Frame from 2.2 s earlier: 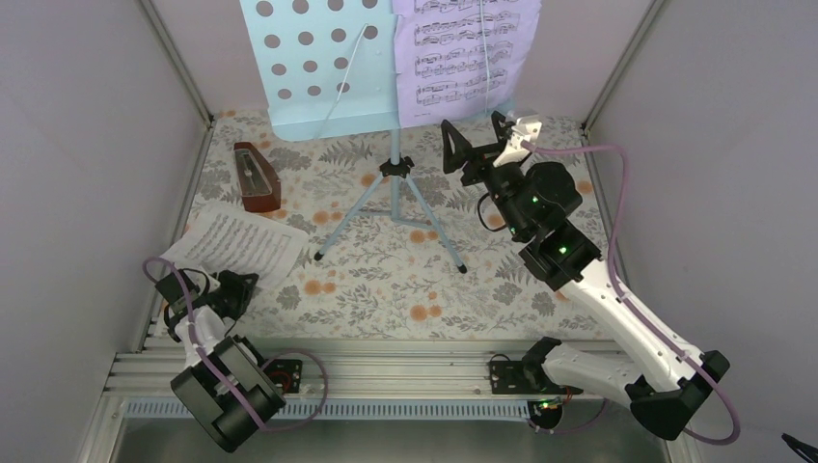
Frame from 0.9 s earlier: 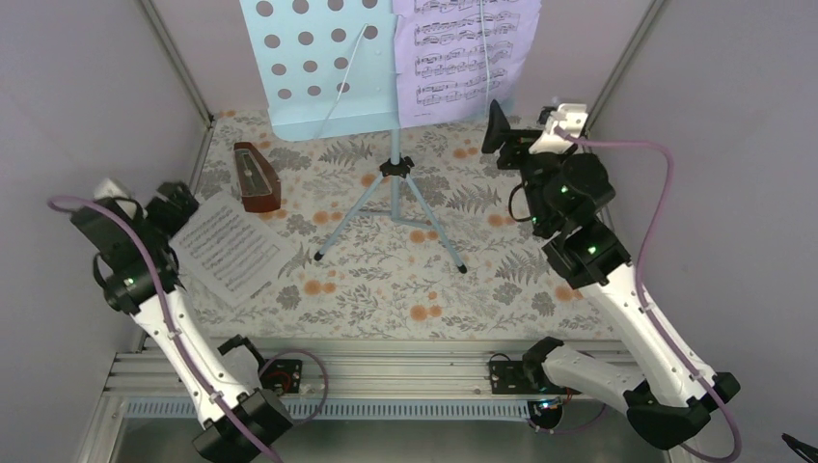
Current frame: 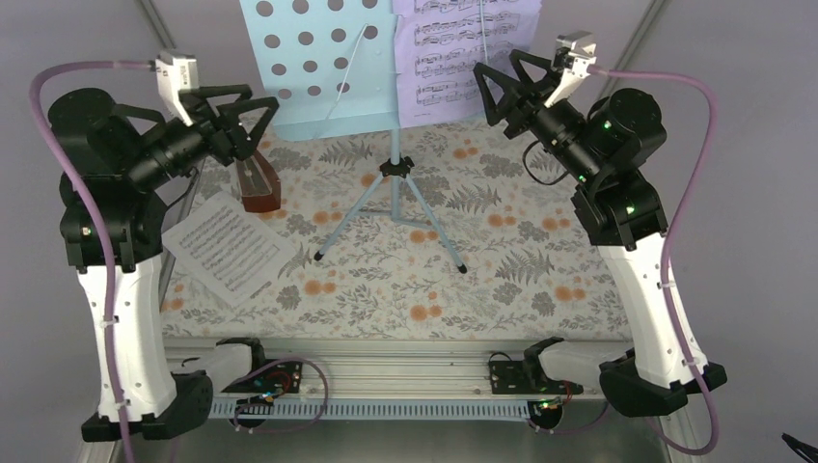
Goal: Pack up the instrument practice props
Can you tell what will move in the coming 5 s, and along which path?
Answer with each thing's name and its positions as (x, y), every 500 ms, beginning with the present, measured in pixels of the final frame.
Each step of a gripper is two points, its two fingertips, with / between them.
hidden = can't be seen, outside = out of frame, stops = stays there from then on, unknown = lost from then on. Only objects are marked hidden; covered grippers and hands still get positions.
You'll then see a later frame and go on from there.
purple sheet of music: (463, 55) (463, 55) (463, 55) (463, 55) (465, 55) (466, 55) (469, 57) (470, 60) (453, 69) (411, 100) (392, 147)
robot's left gripper: (250, 89)/(275, 101) (329, 96)/(347, 117) (395, 102)/(418, 119) (393, 89)/(420, 96) (405, 95)/(428, 100) (415, 91)/(434, 96) (427, 84)/(436, 86) (431, 87)/(432, 87) (423, 97)/(424, 98) (373, 145)/(373, 146) (371, 214)/(371, 214)
robot's right gripper: (479, 66)/(512, 54) (476, 62)/(505, 54) (473, 61)/(494, 55) (473, 55)/(492, 49) (473, 53)/(491, 47) (474, 52)/(491, 46) (469, 49)/(480, 45) (476, 55)/(478, 54) (476, 53)/(478, 52) (473, 54)/(487, 47) (467, 73)/(513, 50)

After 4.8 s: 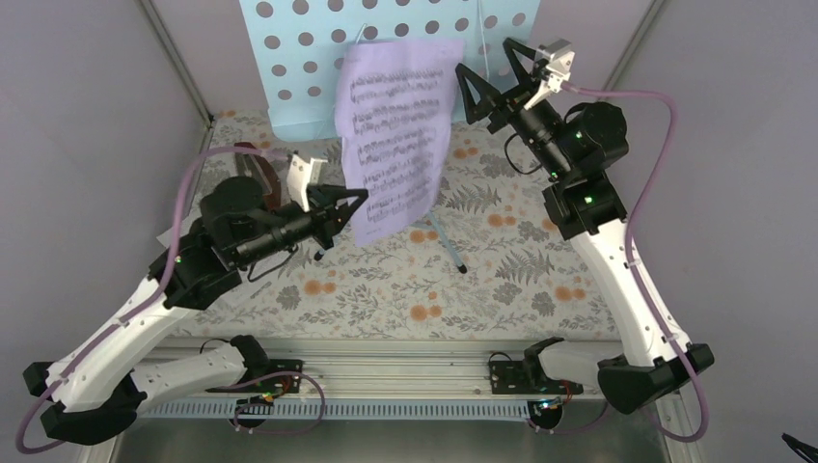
purple sheet of music: (396, 134) (383, 173) (344, 202) (287, 218) (246, 229) (232, 243) (238, 245) stops
robot's left gripper: (366, 193)/(366, 193) (355, 226)/(355, 226) (310, 233)/(310, 233) (261, 258)/(262, 258) (227, 268)/(228, 268) (229, 269)/(229, 269) (235, 271)/(239, 263) (191, 264)/(215, 236) (203, 226)/(237, 210) (285, 162)/(315, 166) (278, 132)/(312, 140)
robot's right gripper: (460, 66)/(506, 43) (496, 95)/(546, 83) (502, 128)/(550, 129) (487, 137)/(533, 139) (477, 139)/(521, 140) (475, 140)/(518, 141) (473, 140)/(516, 141) (476, 139)/(518, 142) (451, 171)/(486, 164) (403, 200)/(419, 186) (397, 190)/(399, 188)

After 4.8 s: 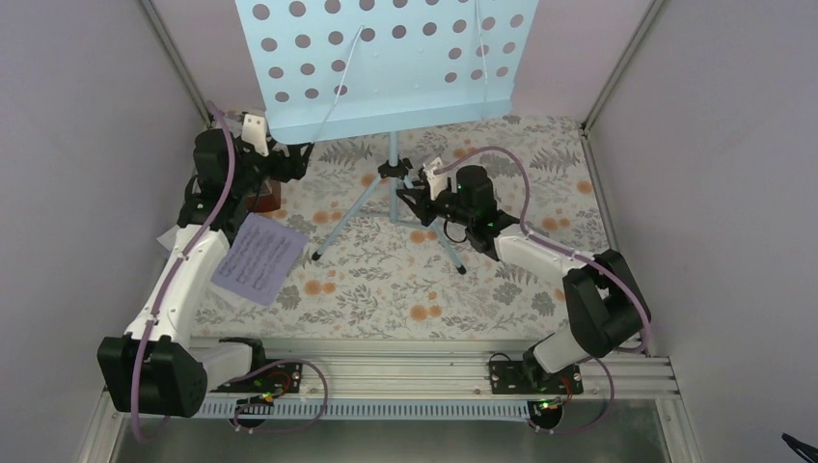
light blue music stand: (389, 101) (437, 98) (477, 96) (478, 96) (480, 97) (481, 97) (481, 97) (465, 101) (442, 109) (417, 118) (403, 126)
robot's left gripper: (278, 134)/(312, 141) (266, 125)/(304, 132) (253, 126)/(295, 133) (253, 126)/(295, 134) (253, 127)/(295, 134) (253, 128)/(295, 135) (255, 130)/(296, 137) (255, 131)/(297, 137) (256, 131)/(297, 138) (257, 133)/(298, 139) (294, 138)/(325, 150)
robot's right gripper: (397, 192)/(403, 187) (410, 183)/(413, 182) (441, 172)/(445, 173) (431, 175)/(465, 184) (484, 175)/(518, 182) (476, 156)/(499, 147) (465, 167)/(478, 152) (461, 174)/(470, 163) (440, 187)/(448, 176) (434, 191)/(437, 186) (426, 195)/(428, 191)

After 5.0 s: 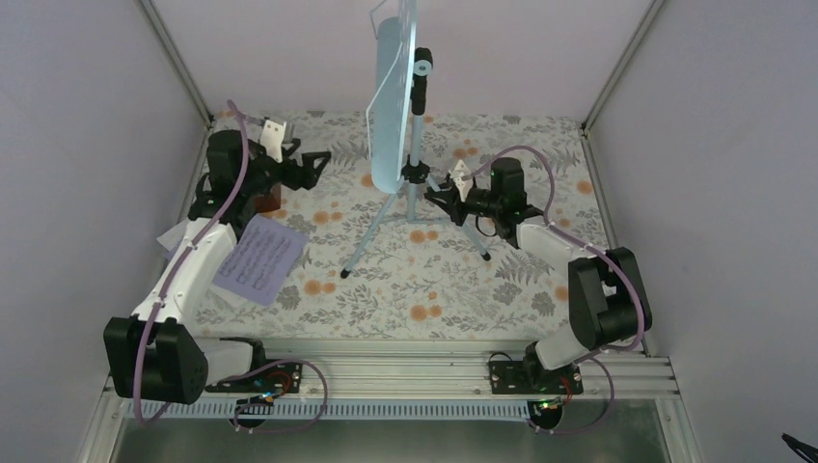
light blue music stand: (403, 127) (401, 125) (401, 125) (410, 118) (405, 110) (406, 111) (406, 111) (406, 111) (406, 111) (408, 113) (413, 116)
robot's left gripper: (301, 142)/(330, 154) (360, 183)/(376, 198) (388, 191)/(397, 201) (396, 201)/(399, 203) (385, 200)/(396, 205) (385, 193)/(403, 204) (392, 202)/(397, 206) (392, 203)/(396, 206) (392, 202)/(396, 205) (392, 203)/(396, 206) (397, 207)/(400, 210)
robot's right gripper: (425, 194)/(427, 191) (426, 196)/(441, 176) (438, 189)/(458, 169) (445, 186)/(463, 181) (435, 191)/(447, 201) (415, 177)/(424, 188) (403, 178)/(410, 185) (407, 173)/(412, 178) (408, 173)/(411, 175) (408, 177)/(412, 175) (414, 182)/(417, 179)

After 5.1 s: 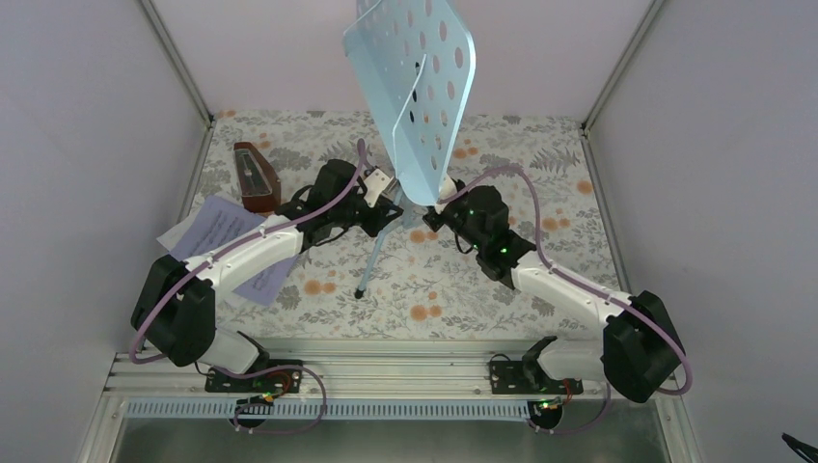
robot's right gripper: (415, 182)/(418, 179) (415, 188)/(427, 175) (427, 190)/(459, 174) (412, 183)/(424, 197) (414, 174)/(420, 194) (415, 172)/(418, 192) (413, 177)/(416, 190) (415, 173)/(418, 188) (416, 175)/(418, 184) stops

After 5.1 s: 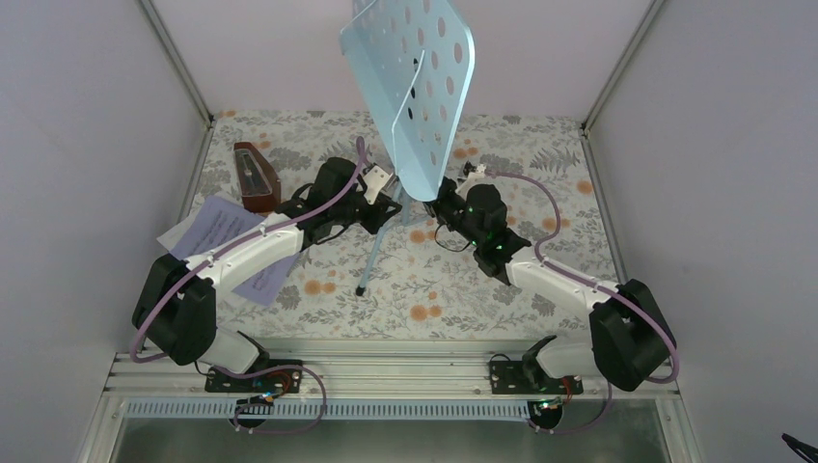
robot's right gripper: (414, 175)/(416, 180) (416, 176)/(417, 178) (414, 180)/(417, 179) (410, 181)/(413, 179) (406, 195)/(421, 179) (433, 193)/(462, 180) (420, 189)/(427, 205) (416, 176)/(416, 193) (413, 174)/(413, 184) (415, 176)/(416, 181) (418, 174)/(419, 180)

